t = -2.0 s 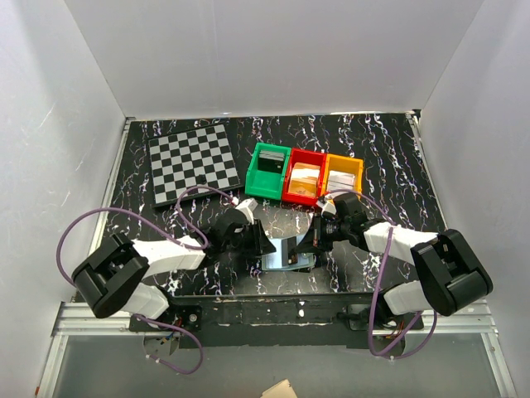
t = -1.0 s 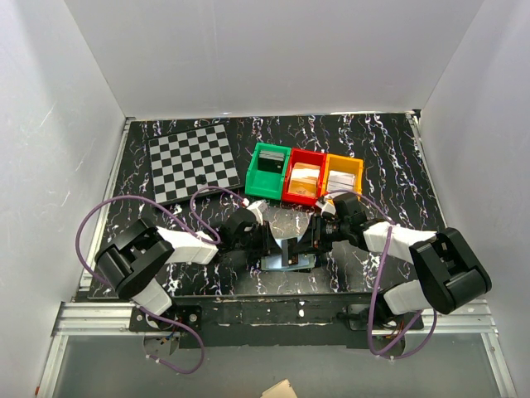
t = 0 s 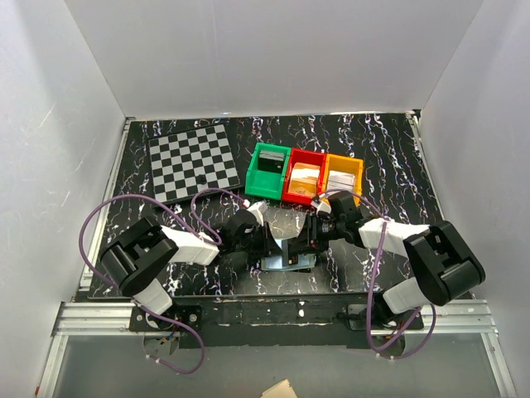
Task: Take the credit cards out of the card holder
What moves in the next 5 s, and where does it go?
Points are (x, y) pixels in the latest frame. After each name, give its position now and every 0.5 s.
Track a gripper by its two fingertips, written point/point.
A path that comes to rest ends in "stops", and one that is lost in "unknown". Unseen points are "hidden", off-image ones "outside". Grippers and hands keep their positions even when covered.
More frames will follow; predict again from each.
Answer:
black credit card: (289, 251) (289, 251) (293, 249) (296, 237) (295, 225) (292, 220) (280, 240) (279, 241) (277, 241) (276, 235) (275, 226)
robot's left gripper: (281, 252)/(282, 252) (281, 252)/(282, 252) (280, 252)/(281, 252) (280, 245)/(287, 245) (256, 222)/(268, 218) (241, 207)/(257, 207) (262, 216)/(268, 226) (267, 227)/(270, 235) (270, 233)/(270, 235) (268, 231)/(269, 232) (264, 218)/(264, 219)
robot's right gripper: (290, 249)/(293, 251) (291, 251)/(291, 251) (295, 249)/(295, 249) (299, 237)/(299, 237) (309, 219)/(309, 219) (289, 219)/(289, 219) (283, 241)/(283, 241) (279, 241)/(279, 241) (277, 242)/(277, 242) (285, 235)/(289, 231) (290, 231)/(296, 227)

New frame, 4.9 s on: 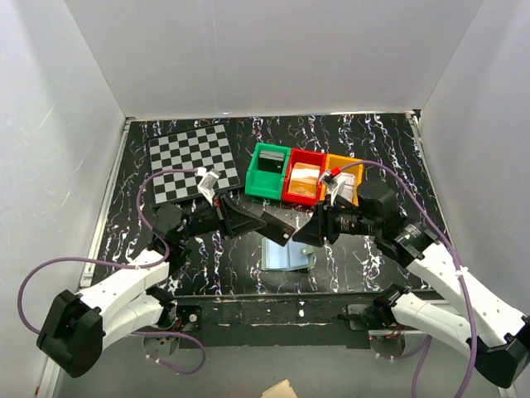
black credit card: (276, 228) (270, 219) (265, 210) (267, 211) (271, 213) (278, 221) (286, 233) (285, 239) (285, 245) (282, 240) (275, 225)
robot's left gripper: (266, 221)/(266, 222) (260, 210)/(260, 211) (253, 203)/(253, 204) (255, 204)/(255, 204) (257, 204)/(257, 204) (243, 163)/(253, 178) (259, 192)/(265, 210) (288, 206)/(288, 220) (291, 230)/(291, 240) (290, 233)/(290, 239) (290, 237)/(290, 239)
robot's right gripper: (292, 236)/(298, 231) (285, 216)/(288, 212) (292, 218)/(297, 212) (281, 220)/(285, 215) (277, 215)/(277, 215) (287, 225)/(287, 225) (299, 238)/(299, 238) (295, 245)/(295, 245) stops

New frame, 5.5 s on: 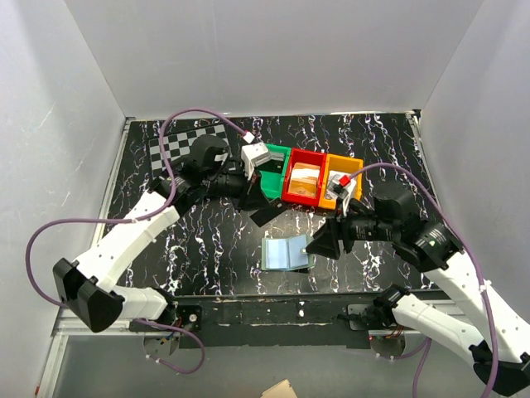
black credit card: (268, 212) (263, 182) (258, 154) (264, 155) (269, 159) (269, 164) (270, 167) hidden hidden hidden hidden
robot's left gripper: (270, 204)/(270, 206) (263, 197)/(264, 198) (258, 150)/(258, 151) (263, 152)/(263, 154) (265, 160)/(265, 161) (272, 160)/(272, 162) (272, 165)/(272, 166) (272, 167)/(272, 168) (272, 171)/(272, 172) stops
robot's right gripper: (305, 248)/(312, 237) (313, 249)/(319, 240) (313, 251)/(318, 243) (309, 254)/(314, 249) (305, 252)/(310, 248) stops

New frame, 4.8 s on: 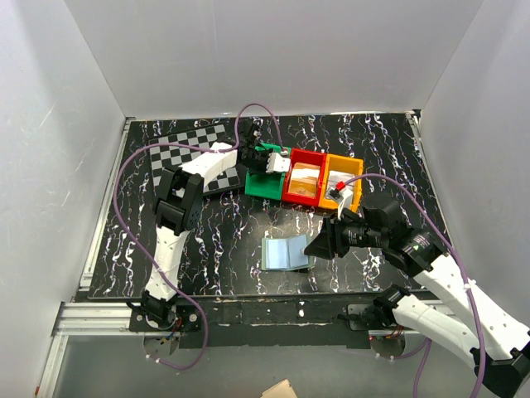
robot's left gripper: (272, 171)/(271, 174) (271, 168)/(271, 173) (272, 163)/(271, 169) (271, 160)/(271, 167) (271, 154)/(270, 163) (268, 139)/(268, 153) (245, 132)/(265, 161) (248, 210)/(271, 213) (245, 233)/(267, 229) (233, 250)/(255, 242) (235, 252)/(257, 243)
robot's right gripper: (304, 250)/(308, 247) (304, 250)/(308, 247) (303, 250)/(307, 246) (302, 249)/(307, 246) (302, 249)/(306, 246) (302, 249)/(306, 246) (302, 243)/(311, 239) (310, 244)/(325, 240) (303, 249)/(322, 238) (302, 250)/(314, 242) (314, 250)/(314, 250)

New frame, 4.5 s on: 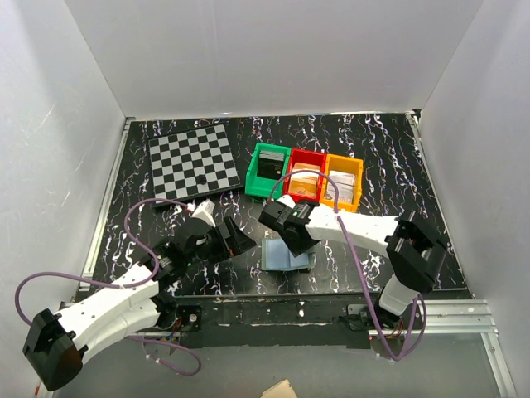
robot's left gripper: (233, 250)/(255, 242) (235, 252)/(257, 244) (248, 249)/(268, 241) (252, 248)/(272, 241) (260, 246)/(278, 240) (266, 252)/(283, 247) (273, 251)/(291, 247) (268, 244)/(286, 241) (263, 251)/(282, 247) (264, 254)/(283, 250) (273, 254)/(291, 251)
robot's right gripper: (303, 250)/(314, 243) (314, 251)/(314, 251) (308, 254)/(308, 254) (303, 248)/(303, 248) (312, 246)/(312, 246) stops

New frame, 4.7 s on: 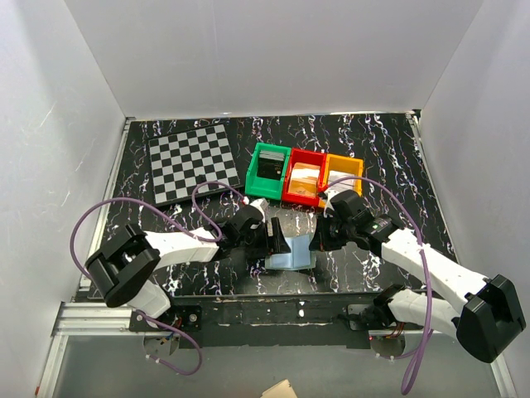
robot's left gripper: (271, 253)/(289, 250) (275, 253)/(293, 251) (283, 253)/(301, 252) (295, 251)/(312, 251) (291, 251)/(308, 253) (269, 247)/(288, 246) (268, 253)/(287, 252) (270, 249)/(289, 248) (272, 251)/(290, 250) (277, 252)/(296, 252) (287, 255)/(305, 257)
robot's right gripper: (310, 247)/(310, 247) (310, 248)/(310, 248) (311, 252)/(311, 252) (315, 260)/(315, 260) (321, 263)/(321, 263) (323, 259)/(323, 259) stops

